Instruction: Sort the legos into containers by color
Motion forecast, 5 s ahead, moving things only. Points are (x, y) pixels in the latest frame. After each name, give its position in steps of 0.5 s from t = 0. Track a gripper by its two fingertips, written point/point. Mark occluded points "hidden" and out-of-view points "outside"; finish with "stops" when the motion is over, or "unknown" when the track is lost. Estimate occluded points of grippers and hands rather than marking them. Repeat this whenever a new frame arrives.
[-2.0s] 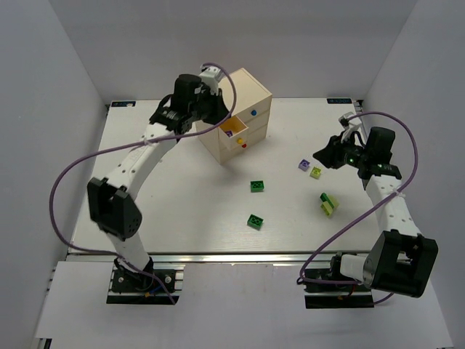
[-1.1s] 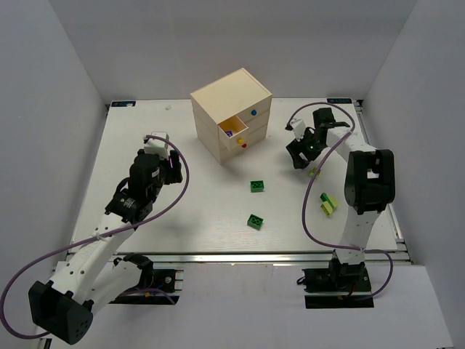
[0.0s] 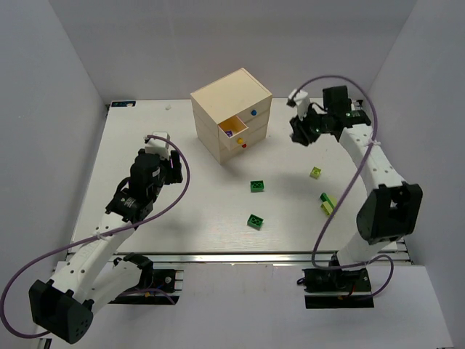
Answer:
purple lego brick: (294, 136) (265, 131) (237, 127) hidden (228, 129) (228, 129) (228, 129) (228, 129) (228, 129) (224, 126) hidden
small drawer with yellow knob: (233, 132) (233, 132) (233, 132) (233, 132) (233, 132) (233, 132) (233, 132) (233, 132) (233, 132) (229, 128) (224, 122)
robot's left gripper: (161, 162)/(180, 163) (161, 162)/(180, 163) (161, 162)/(180, 163) (161, 162)/(180, 163) (173, 162)/(173, 162) (176, 161)/(184, 162) (191, 105)/(211, 106) (189, 85)/(210, 86) (195, 82)/(214, 85) (201, 88)/(218, 92) (202, 88)/(219, 93)
robot's right gripper: (292, 140)/(296, 134) (241, 126)/(246, 119) (229, 127)/(234, 121) (227, 129)/(234, 122) (264, 111)/(264, 111) (274, 137)/(274, 137) (257, 148)/(257, 148) (245, 144)/(245, 144) (242, 142)/(242, 142) (239, 138)/(239, 138) (232, 127)/(232, 127)

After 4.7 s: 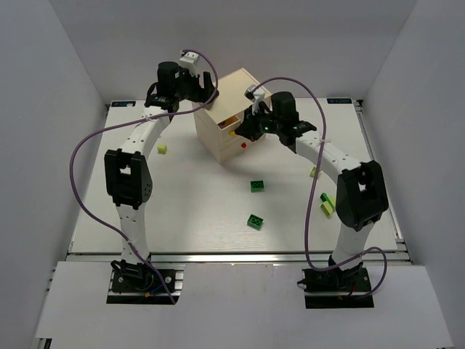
wide drawer with red knob: (239, 126) (239, 126) (239, 126) (239, 126) (239, 126) (239, 126) (241, 127) (250, 136) stops
robot's left gripper: (202, 88)/(218, 93) (202, 88)/(218, 93) (200, 88)/(217, 92) (197, 89)/(215, 92) (199, 90)/(216, 93) (200, 91)/(217, 93) (200, 91)/(216, 93) (199, 91)/(215, 93) (196, 88)/(213, 88) (168, 89)/(172, 88) (152, 160)/(162, 154)
robot's right gripper: (235, 132)/(235, 132) (231, 128)/(231, 128) (245, 134)/(250, 129) (246, 147)/(254, 142) (240, 132)/(247, 131) (241, 133)/(246, 133) (244, 133)/(246, 133) (255, 144)/(258, 144) (252, 148)/(261, 145) (277, 149)/(277, 149) (297, 151)/(311, 146)

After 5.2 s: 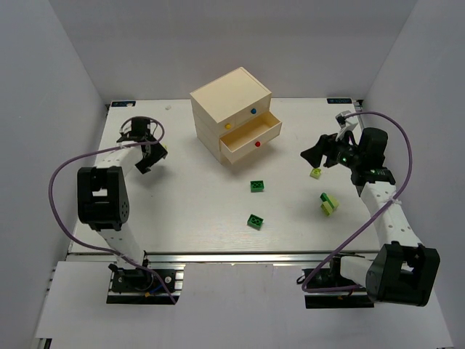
small lime lego brick: (162, 149) (162, 149) (163, 148) (166, 147) (179, 137) (224, 133) (246, 130) hidden (243, 140) stops
robot's left gripper: (149, 169)/(162, 157) (156, 154)/(166, 140) (158, 151)/(166, 140) (163, 149)/(167, 144) (176, 143)/(181, 141) (223, 135)/(227, 138) (241, 130)/(246, 134) (239, 127)/(249, 134) (231, 140)/(234, 142) (203, 153)/(220, 165) (199, 151)/(217, 162)
robot's right gripper: (301, 153)/(314, 148) (301, 154)/(314, 149) (302, 155)/(315, 149) (305, 154)/(318, 149) (309, 156)/(322, 152) (315, 155)/(328, 152) (319, 154)/(332, 152) (318, 155)/(331, 153) (314, 161)/(328, 155) (309, 175)/(321, 161) (309, 181)/(315, 169)

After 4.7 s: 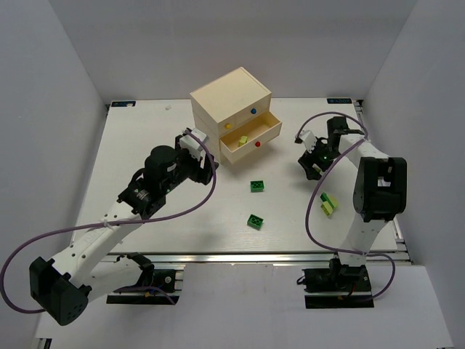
small lime lego brick: (315, 172) hidden hidden hidden (256, 133) (262, 129) (266, 126) stops
robot's left gripper: (201, 152)/(218, 163) (199, 150)/(216, 161) (198, 150)/(216, 160) (197, 151)/(215, 161) (197, 150)/(215, 161) (216, 161)/(216, 161) (220, 162)/(232, 173) stops
robot's right gripper: (308, 178)/(317, 164) (310, 180)/(315, 171) (293, 161)/(297, 155) (248, 131)/(253, 125) (239, 129)/(250, 118) (275, 123)/(275, 123) (319, 186)/(336, 177) (326, 199)/(343, 192) (324, 199)/(341, 193) (322, 214)/(338, 205) (323, 212)/(337, 204)

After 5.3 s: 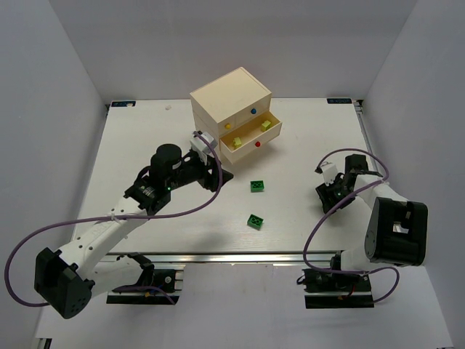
lime and green lego stack: hidden (313, 185) (295, 188) (282, 188) (279, 186) (279, 186) (276, 179) (265, 168) (249, 159) (255, 157) (257, 157)
lime lego brick: hidden (315, 193) (299, 194) (287, 193) (284, 191) (283, 191) (278, 185) (267, 175) (254, 168) (259, 165) (260, 166)
robot's left gripper: (222, 163)/(234, 175) (245, 173)/(254, 182) (268, 165)/(277, 170) (275, 178)/(289, 179) (278, 180)/(288, 181) (282, 182)/(288, 182) (279, 178)/(284, 179) (256, 151)/(262, 152) (243, 157)/(249, 160) (249, 153)/(255, 158) (251, 153)/(256, 158)
robot's right gripper: (325, 211)/(336, 204) (315, 198)/(321, 184) (293, 197)/(293, 180) (286, 195)/(285, 178) (285, 194)/(285, 177) (285, 194)/(285, 177) (282, 198)/(283, 172) (286, 203)/(292, 179) (267, 179)/(271, 167) (264, 180)/(260, 165) (259, 174)/(256, 162)

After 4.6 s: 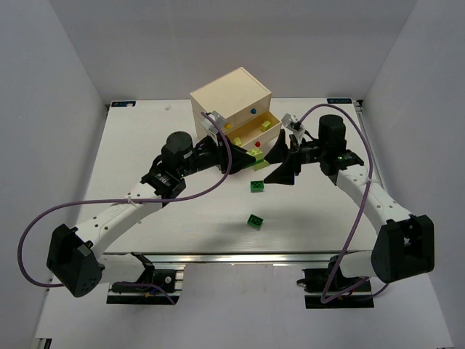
lime and green lego stack: (256, 156) (257, 157) (258, 159) (258, 153) (249, 136) (228, 143) (217, 161) (223, 165) (230, 168) (237, 171) (242, 166)
lime lego brick: (260, 165) (260, 166) (261, 167) (260, 169) (260, 161) (260, 131) (257, 123) (254, 126) (251, 128) (247, 131) (247, 132)
robot's left gripper: (250, 153)/(255, 158) (252, 153)/(256, 158) (253, 153)/(257, 158) (254, 151)/(259, 156) (245, 135)/(251, 139) (222, 141)/(230, 146) (212, 159)/(220, 164) (210, 165)/(217, 170) (218, 167)/(224, 172) (233, 169)/(237, 175) (239, 162)/(242, 168)
robot's right gripper: (262, 179)/(259, 164) (258, 172)/(256, 162) (258, 171)/(256, 163) (259, 176)/(257, 169) (259, 171)/(260, 164) (260, 137)/(266, 131) (258, 130)/(264, 124) (253, 132)/(263, 123) (254, 158)/(258, 144) (253, 175)/(251, 157) (248, 173)/(247, 159)

